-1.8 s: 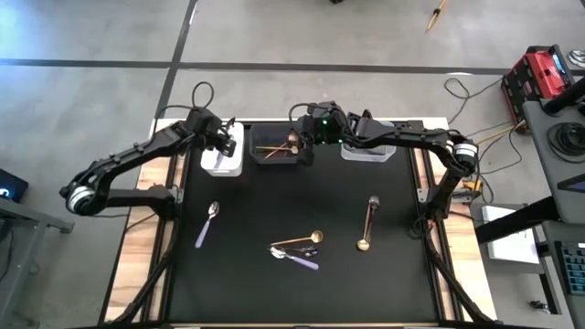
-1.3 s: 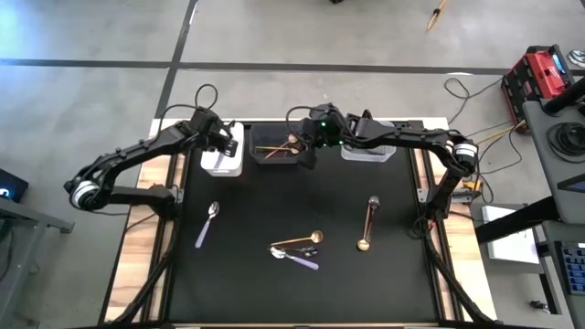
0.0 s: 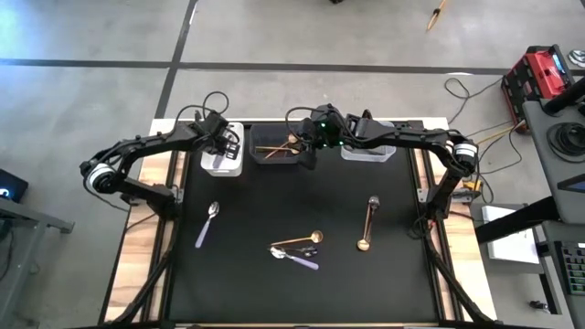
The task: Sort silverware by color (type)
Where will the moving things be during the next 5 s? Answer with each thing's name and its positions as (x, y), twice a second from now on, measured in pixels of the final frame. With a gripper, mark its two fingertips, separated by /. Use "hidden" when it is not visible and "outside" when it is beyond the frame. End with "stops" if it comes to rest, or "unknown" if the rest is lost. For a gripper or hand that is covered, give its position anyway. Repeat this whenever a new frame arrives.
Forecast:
left gripper: (218, 151)/(229, 156) (218, 147)/(236, 158) (230, 138)/(240, 147) (243, 132)/(245, 139) (250, 137)/(251, 145) (252, 139)/(253, 146) (253, 134)/(254, 142) stops
right gripper: (298, 143)/(298, 160) (298, 143)/(298, 160) (297, 150)/(297, 168) (297, 161)/(298, 179) (308, 187)/(312, 205) (322, 210)/(331, 227) (331, 217)/(345, 231) (336, 214)/(352, 226) (344, 211)/(361, 219) (354, 215)/(372, 219) (361, 215)/(378, 218)

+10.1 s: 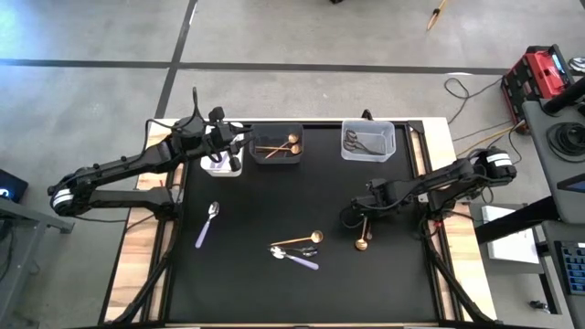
black metal spoon: (372, 217) (374, 215) (371, 201) (354, 186) (326, 182) (298, 178) (287, 181) (285, 182) (280, 181) (276, 179) (274, 176)
left gripper: (253, 131)/(255, 140) (253, 131)/(255, 140) (254, 132)/(256, 141) (259, 140)/(259, 149) (261, 149)/(260, 157) (264, 158)/(262, 166) (265, 163)/(262, 175) (260, 167)/(257, 179) (270, 167)/(266, 183) (280, 168)/(275, 187) (282, 168)/(278, 182)
right gripper: (370, 213)/(377, 214) (372, 212)/(377, 212) (369, 201)/(373, 201) (352, 189)/(356, 188) (324, 185)/(328, 186) (295, 181)/(299, 183) (285, 181)/(288, 184) (283, 178)/(287, 181) (279, 176)/(282, 178) (276, 174)/(279, 177) (276, 168)/(281, 173)

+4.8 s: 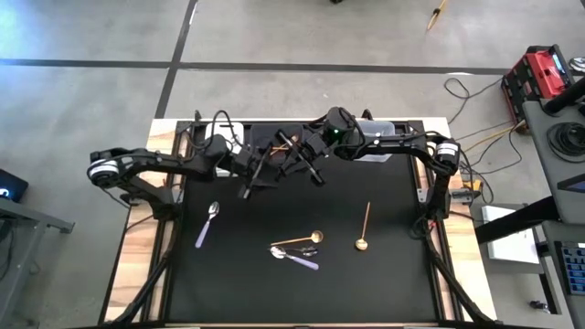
black metal spoon: (276, 178) (270, 172) (253, 167) (247, 173) (243, 181) (241, 188) stops
left gripper: (282, 169)/(278, 187) (280, 168)/(279, 174) (263, 158)/(263, 162) (255, 164)/(255, 168) (250, 174)/(251, 178) (246, 182)/(247, 186) (244, 185)/(246, 189) stops
right gripper: (276, 174)/(279, 176) (276, 161)/(283, 168) (274, 145)/(282, 155) (277, 144)/(284, 155) (281, 147)/(286, 158) (284, 149)/(288, 161) (285, 149)/(289, 161) stops

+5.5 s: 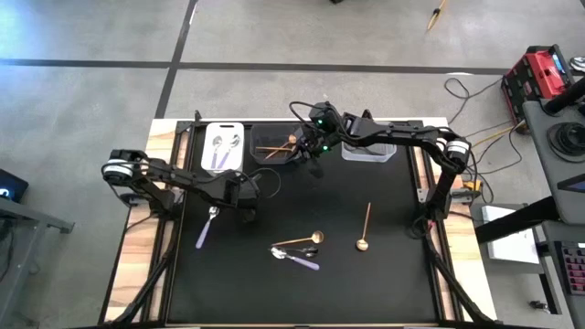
left gripper: (242, 187)/(245, 191) (242, 187)/(245, 191) (241, 187)/(246, 194) (235, 181)/(245, 197) (228, 165)/(232, 184) (226, 143)/(213, 163) (216, 138)/(203, 160) stops
right gripper: (288, 150)/(292, 163) (288, 150)/(292, 163) (288, 150)/(292, 163) (285, 153)/(289, 167) (278, 159)/(282, 173) (267, 165)/(271, 177) (254, 170)/(258, 183) (249, 177)/(254, 190) (250, 183)/(255, 196) stops

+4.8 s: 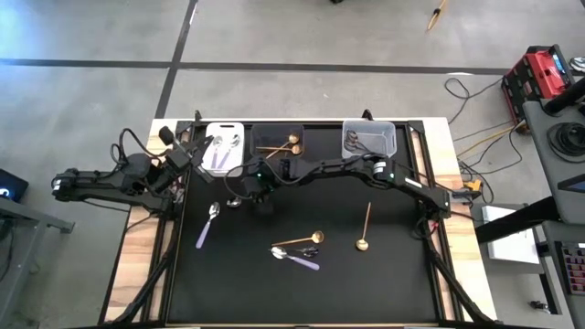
black metal spoon: (248, 194) (248, 194) (249, 196) (249, 197) (260, 194) (283, 175) (327, 140) (347, 135) (360, 139) (366, 141) (365, 142)
right gripper: (251, 185)/(256, 198) (253, 186)/(257, 198) (255, 190)/(258, 196) (256, 192)/(258, 196) (267, 189)/(268, 193) (289, 171)/(291, 174) (334, 138)/(335, 141) (353, 134)/(354, 137) (365, 138)/(366, 141) (370, 140)/(371, 144) (368, 136)/(370, 150)

